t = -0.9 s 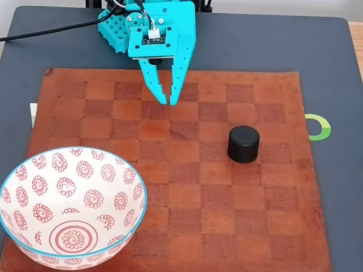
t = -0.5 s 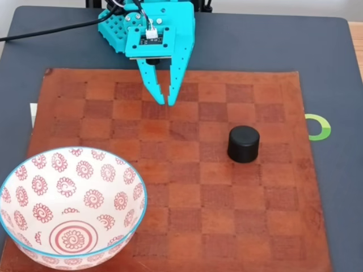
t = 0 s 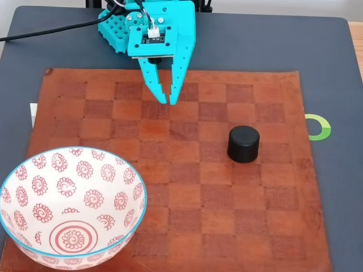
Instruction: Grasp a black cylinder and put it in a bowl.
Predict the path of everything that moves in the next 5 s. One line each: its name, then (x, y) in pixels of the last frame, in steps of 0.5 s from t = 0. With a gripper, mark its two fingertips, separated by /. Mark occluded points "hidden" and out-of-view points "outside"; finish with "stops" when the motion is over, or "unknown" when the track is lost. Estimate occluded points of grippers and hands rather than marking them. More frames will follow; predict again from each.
black cylinder: (243, 144) (243, 144) (243, 144) (243, 144) (243, 144) (243, 144) (243, 144) (246, 143) (208, 136) (160, 128) (116, 119)
turquoise gripper: (164, 103)/(172, 104) (164, 92)/(172, 93) (164, 81)/(172, 83) (196, 98)/(204, 99) (213, 110)/(251, 104) (222, 135)/(273, 130) (218, 149)/(272, 146) (227, 150)/(264, 148) (190, 143)/(225, 140) (141, 134)/(178, 132) (95, 126)/(134, 125)

